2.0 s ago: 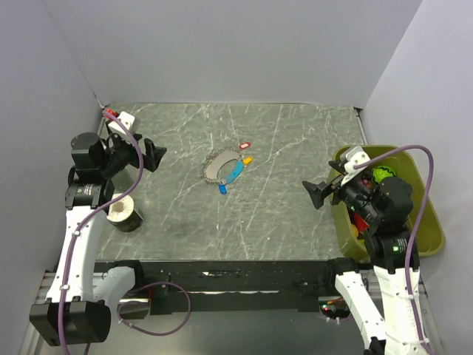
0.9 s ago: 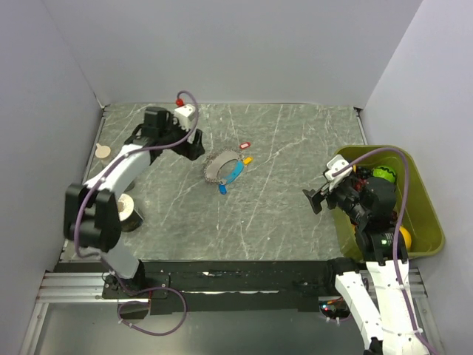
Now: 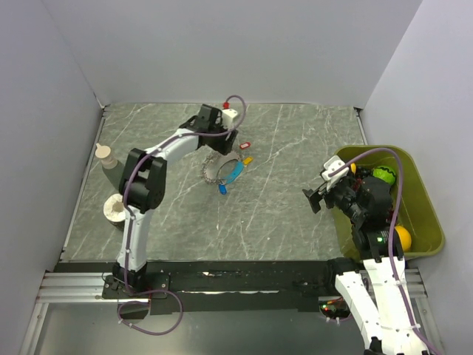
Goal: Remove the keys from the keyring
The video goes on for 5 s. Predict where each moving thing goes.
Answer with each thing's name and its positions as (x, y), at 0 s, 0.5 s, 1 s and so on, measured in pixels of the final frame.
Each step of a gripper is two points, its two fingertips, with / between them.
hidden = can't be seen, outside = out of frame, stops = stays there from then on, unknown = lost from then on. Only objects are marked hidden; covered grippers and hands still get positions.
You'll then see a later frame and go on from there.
metal keyring with blue handle and colored key tags: (225, 167) (224, 166) (223, 167) (226, 169) (229, 171) (231, 188) (236, 207) (228, 218) (232, 216) stops
robot's left gripper: (219, 143)/(231, 151) (233, 142)/(239, 147) (234, 148)/(237, 150) (237, 151)/(237, 151) (239, 146)/(239, 146) (238, 165)/(238, 165) (238, 178)/(238, 178) (233, 195)/(233, 195) (237, 197)/(237, 197) (241, 191)/(241, 191) (240, 192)/(240, 192)
robot's right gripper: (303, 189)/(325, 170) (303, 188)/(326, 170) (303, 188)/(326, 170) (303, 189)/(325, 171) (295, 197)/(314, 175) (287, 195)/(300, 167) (283, 196)/(291, 167) (278, 205)/(281, 176) (267, 208)/(269, 182) (256, 204)/(258, 184) (254, 202)/(256, 186)

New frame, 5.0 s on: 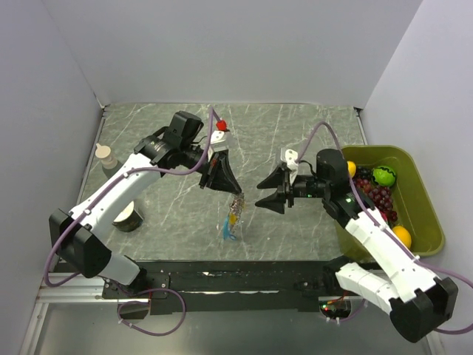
metal keyring with blue handle and colored key tags: (234, 216) (236, 211) (240, 209) (239, 206) (239, 206) (237, 206) (236, 208) (236, 204) (234, 202) (229, 196) (231, 199)
robot's left gripper: (240, 192)/(240, 192) (244, 187)/(244, 187) (245, 184)/(245, 184) (246, 180)/(246, 180) (245, 178)/(245, 178) (245, 178)/(245, 178) (243, 177)/(243, 177) (242, 174)/(242, 174) stops
robot's right gripper: (255, 203)/(257, 187) (252, 213)/(251, 197) (247, 208)/(247, 196) (246, 207)/(246, 197) (243, 205)/(243, 195) (242, 203)/(242, 195) (241, 204)/(242, 192) (239, 198)/(242, 186) (238, 194)/(240, 188) stops

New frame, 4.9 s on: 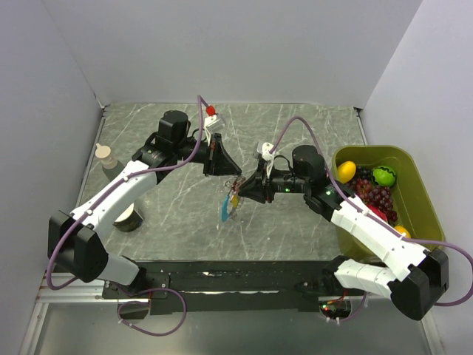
metal keyring with blue handle and colored key tags: (231, 199) (231, 199) (229, 194) (230, 193) (229, 193) (230, 194) (229, 194) (230, 195) (236, 197) (251, 206) (246, 196)
robot's left gripper: (241, 173)/(241, 173) (241, 170)/(241, 170) (237, 166)/(237, 166) (237, 165)/(237, 165) (237, 165)/(237, 165) (237, 165)/(237, 165) (237, 164)/(237, 164) (234, 164)/(234, 164) (233, 164)/(233, 164) (230, 158)/(234, 169) (234, 164)/(235, 180)
robot's right gripper: (238, 193)/(239, 188) (237, 197)/(239, 189) (237, 206)/(239, 188) (235, 209)/(236, 190) (228, 202)/(230, 188) (227, 195)/(228, 188) (227, 193)/(227, 190) (229, 192)/(229, 192) (240, 189)/(240, 189) (249, 187)/(249, 187) (251, 184)/(251, 184)

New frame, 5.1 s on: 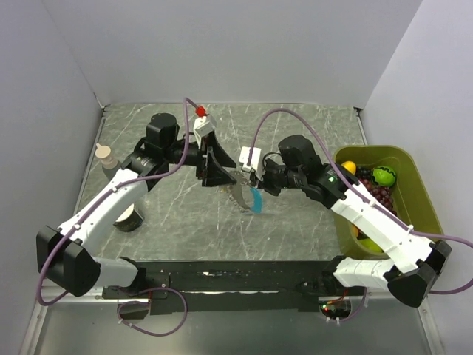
metal keyring with blue handle and colored key tags: (245, 194) (253, 203) (255, 204) (246, 202) (244, 200) (251, 205) (250, 207) (253, 228) (249, 228) stops
robot's left gripper: (236, 166)/(236, 182) (245, 173)/(246, 186) (250, 179)/(250, 181) (251, 180)/(251, 180) (248, 179)/(248, 179) (246, 176)/(246, 180) (245, 172)/(245, 182) (249, 179)/(248, 189) (255, 196)/(252, 204) (255, 203)/(252, 209) (256, 206)/(255, 209)
robot's right gripper: (251, 183)/(251, 183) (248, 183)/(248, 183) (249, 183)/(249, 183) (252, 184)/(252, 184) (254, 184)/(254, 184) (258, 183)/(258, 183) (260, 189)/(260, 189) (259, 209)/(259, 209) (258, 212)/(258, 212) stops

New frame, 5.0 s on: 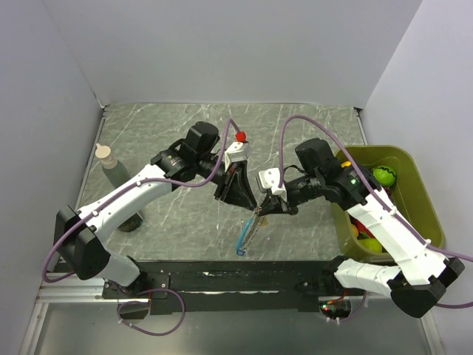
metal keyring with blue handle and colored key tags: (249, 230) (249, 230) (249, 229) (249, 231) (245, 226) (243, 224) (243, 224) (244, 223) (248, 217) (252, 212) (248, 210)
robot's left gripper: (256, 206)/(255, 209) (256, 206)/(254, 210) (258, 206)/(255, 212) (259, 210)/(259, 210) (260, 205)/(260, 205) (257, 201)/(257, 201) (258, 199)/(258, 199) (256, 194)/(256, 194) (251, 189)/(251, 189) (249, 191)/(249, 191) (249, 192)/(249, 192)
robot's right gripper: (258, 213)/(258, 213) (258, 212)/(258, 212) (258, 212)/(258, 212) (260, 214)/(260, 214) (263, 206)/(263, 206) (261, 200)/(261, 200) (263, 197)/(263, 197) (261, 194)/(261, 194) (259, 192)/(259, 192) (266, 200)/(266, 189) (254, 199)/(253, 192)

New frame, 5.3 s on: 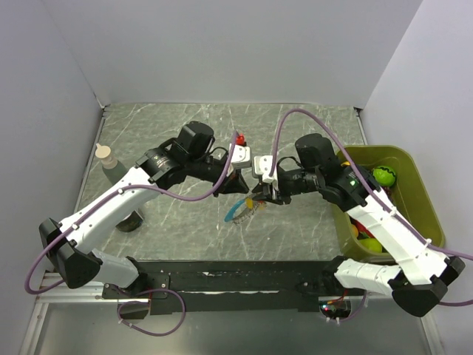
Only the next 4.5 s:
metal keyring with blue handle and colored key tags: (245, 209) (244, 217) (247, 215) (251, 216) (252, 215) (252, 212) (254, 208) (255, 205) (252, 204) (250, 205)
robot's left gripper: (249, 192)/(249, 192) (249, 193)/(249, 193) (249, 192)/(249, 192) (249, 192)/(249, 192) (249, 191)/(249, 191) (242, 172)/(243, 185) (244, 178)/(244, 185) (247, 184)/(246, 189) (249, 183)/(248, 189) (251, 183)/(251, 184)
robot's right gripper: (253, 199)/(252, 192) (254, 191)/(254, 184) (255, 196)/(254, 188) (251, 195)/(251, 190) (250, 192)/(250, 192) (254, 192)/(254, 192) (254, 183)/(254, 183) (253, 180)/(253, 180) stops

